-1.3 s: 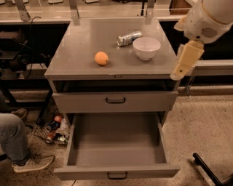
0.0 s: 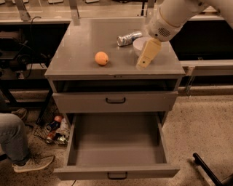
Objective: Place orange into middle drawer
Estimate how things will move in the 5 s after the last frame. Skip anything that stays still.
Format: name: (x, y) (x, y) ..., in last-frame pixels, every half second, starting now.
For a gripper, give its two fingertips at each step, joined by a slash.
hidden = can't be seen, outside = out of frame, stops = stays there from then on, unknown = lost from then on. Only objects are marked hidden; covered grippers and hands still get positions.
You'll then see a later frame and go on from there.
orange: (102, 58) (102, 58) (102, 58) (102, 58) (102, 58) (102, 58) (102, 58) (102, 58) (102, 58) (108, 55) (114, 52)
robot gripper: (140, 68)/(146, 28) (125, 64)/(133, 29) (112, 65)/(120, 32) (102, 65)/(110, 35) (97, 67)/(105, 37) (95, 69)/(103, 40) (96, 70)/(104, 42) (97, 71)/(104, 45) (99, 70)/(103, 50) (107, 66)/(110, 49) (114, 62)/(116, 47)

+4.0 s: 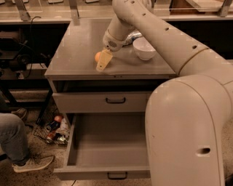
orange: (102, 58) (108, 55) (114, 52) (124, 53) (133, 62) (139, 72) (138, 92) (135, 111) (134, 115) (133, 115) (132, 123)
robot gripper: (99, 70)/(103, 50) (107, 66)/(110, 49) (114, 62)/(116, 47) (123, 62)/(125, 49) (132, 71)/(134, 57) (137, 81)/(139, 67) (135, 101)/(137, 87) (131, 121)/(134, 108) (129, 124)/(132, 111) (129, 124)/(132, 111) (127, 131)/(131, 120)

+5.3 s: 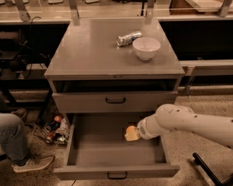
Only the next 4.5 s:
orange: (131, 131) (132, 137) (129, 139) (125, 141) (121, 142) (118, 144) (116, 148) (111, 149) stops
robot gripper: (126, 138)/(130, 128) (126, 143)/(130, 133) (123, 145)/(127, 136) (119, 146)/(123, 138) (116, 146)/(120, 139) (113, 146)/(117, 140) (108, 147)/(115, 141) (109, 147)/(117, 140) (118, 144)/(127, 139) (125, 142)/(133, 138)

